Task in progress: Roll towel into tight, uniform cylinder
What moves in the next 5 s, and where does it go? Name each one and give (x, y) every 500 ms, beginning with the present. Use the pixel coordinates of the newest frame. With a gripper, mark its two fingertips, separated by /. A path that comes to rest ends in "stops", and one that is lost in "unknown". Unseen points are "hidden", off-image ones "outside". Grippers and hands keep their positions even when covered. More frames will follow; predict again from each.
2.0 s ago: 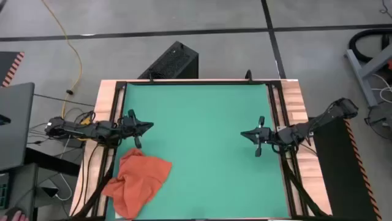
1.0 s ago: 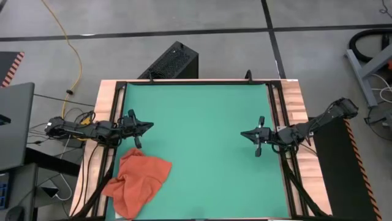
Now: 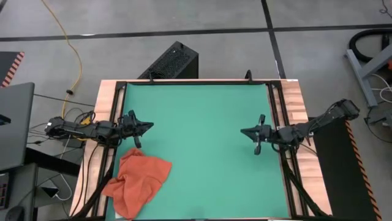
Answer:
orange towel: (137, 181) (137, 181) (137, 181) (137, 181) (137, 181) (137, 181) (137, 180) (142, 174) (169, 153) (176, 149) (176, 149)
robot's left gripper: (153, 124)/(153, 124) (148, 135)/(147, 137) (140, 130)/(138, 135) (138, 122)/(138, 126) (138, 122)/(138, 126) (138, 119)/(138, 123) (138, 119)/(138, 124) (138, 120)/(138, 124) (151, 132)/(151, 136) (165, 153)/(164, 157) (164, 168)/(162, 171)
robot's right gripper: (240, 131)/(240, 129) (243, 118)/(243, 118) (243, 119)/(243, 118) (187, 142)/(187, 136) (166, 174)/(164, 167) (170, 177)/(167, 171) (168, 170)/(167, 167) (167, 154)/(167, 153) (194, 125)/(194, 125) (207, 128)/(207, 128) (207, 128)/(207, 128)

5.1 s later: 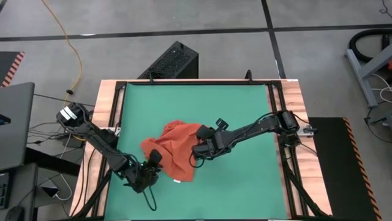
orange towel: (176, 149) (176, 149) (176, 148) (179, 144) (178, 129) (174, 106) (182, 130) (185, 134) stops
robot's left gripper: (164, 167)/(162, 170) (162, 164)/(160, 168) (162, 154)/(160, 158) (165, 151)/(165, 152) (158, 125)/(158, 125) (143, 100)/(143, 100) (154, 125)/(154, 125) (161, 126)/(161, 126) (165, 123)/(165, 123) stops
robot's right gripper: (207, 128)/(207, 128) (207, 130)/(207, 129) (207, 130)/(207, 130) (209, 129)/(209, 129) (211, 112)/(211, 112) (219, 93)/(219, 93) (218, 127)/(218, 126) (197, 158)/(199, 149) (170, 154)/(172, 147) (168, 148)/(172, 142) (170, 145)/(170, 145)

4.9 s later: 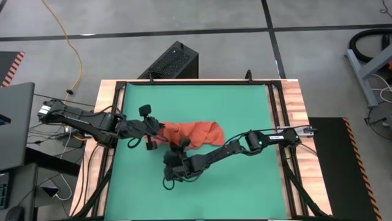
orange towel: (187, 134) (187, 139) (188, 143) (188, 146) (188, 146) (188, 145) (188, 145) (187, 146) (189, 121) (185, 96) (183, 95)
robot's left gripper: (165, 125)/(165, 125) (163, 128)/(163, 128) (160, 143)/(160, 143) (154, 140)/(154, 140) (154, 140)/(154, 140) (155, 140)/(155, 140) (155, 140)/(155, 140) (153, 141)/(153, 141) (151, 97)/(151, 97) (147, 65)/(147, 65) (144, 79)/(144, 79)
robot's right gripper: (171, 142)/(171, 142) (196, 157)/(196, 157) (203, 149)/(203, 149) (206, 138)/(206, 135) (198, 173)/(201, 164) (201, 169)/(204, 162) (204, 157)/(204, 156) (200, 145)/(200, 145) (209, 86)/(209, 86) (220, 66)/(220, 66) (211, 101)/(211, 101)

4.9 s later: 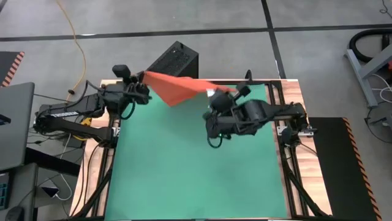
orange towel: (182, 88) (185, 123) (187, 152) (187, 150) (185, 147) (189, 147) (189, 144) stops
robot's left gripper: (142, 70)/(142, 70) (152, 138)/(152, 138) (144, 165)/(144, 165) (157, 136)/(157, 136) (162, 125)/(162, 125) (167, 124)/(167, 124) (165, 120)/(165, 120) (162, 122)/(163, 129) (162, 125)/(163, 134) stops
robot's right gripper: (216, 89)/(216, 89) (202, 150)/(202, 150) (211, 180)/(211, 180) (203, 159)/(203, 159) (211, 144)/(211, 144) (231, 148)/(231, 148) (227, 146)/(231, 144) (210, 164)/(213, 156) (210, 170)/(211, 163) (215, 166)/(216, 159) (216, 162)/(217, 161)

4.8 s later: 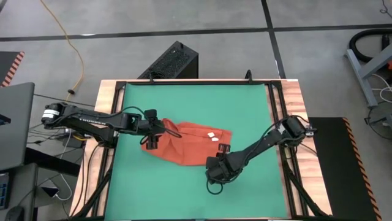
orange towel: (187, 143) (188, 144) (190, 145) (191, 146) (192, 147) (192, 148) (188, 143) (185, 130) (188, 105) (191, 98) (192, 121)
robot's left gripper: (162, 125)/(162, 134) (158, 137)/(157, 146) (152, 145)/(150, 154) (151, 146)/(149, 155) (152, 147)/(150, 155) (151, 150)/(151, 153) (153, 144)/(153, 144) (148, 121)/(148, 121) (152, 99)/(152, 99) (152, 88)/(152, 88) (154, 129)/(154, 129)
robot's right gripper: (216, 164)/(217, 158) (216, 163)/(216, 163) (217, 164)/(218, 164) (221, 166)/(221, 166) (221, 166)/(221, 166) (220, 166)/(220, 165) (226, 150)/(227, 149) (222, 117)/(222, 117) (228, 89)/(228, 89) (229, 90)/(229, 90) (224, 137)/(224, 137)

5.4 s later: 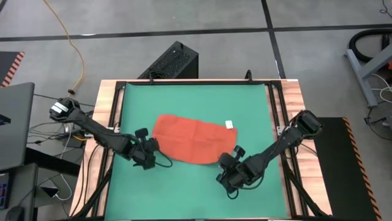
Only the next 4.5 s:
orange towel: (193, 140) (193, 142) (192, 145) (192, 145) (192, 145) (192, 145) (193, 146) (194, 147) (193, 154) (186, 158)
robot's left gripper: (156, 148)/(156, 148) (151, 156)/(151, 159) (165, 149)/(166, 155) (158, 153)/(158, 153) (154, 146)/(154, 146) (158, 134)/(158, 134) (165, 136)/(165, 136) (161, 151)/(161, 151) (160, 148)/(160, 148) (159, 130)/(159, 130)
robot's right gripper: (219, 160)/(219, 160) (224, 175)/(226, 171) (205, 155)/(207, 150) (204, 141)/(205, 136) (217, 150)/(218, 148) (213, 167)/(214, 165) (202, 135)/(203, 134) (210, 139)/(210, 139) (206, 158)/(206, 158) (195, 161)/(195, 160)

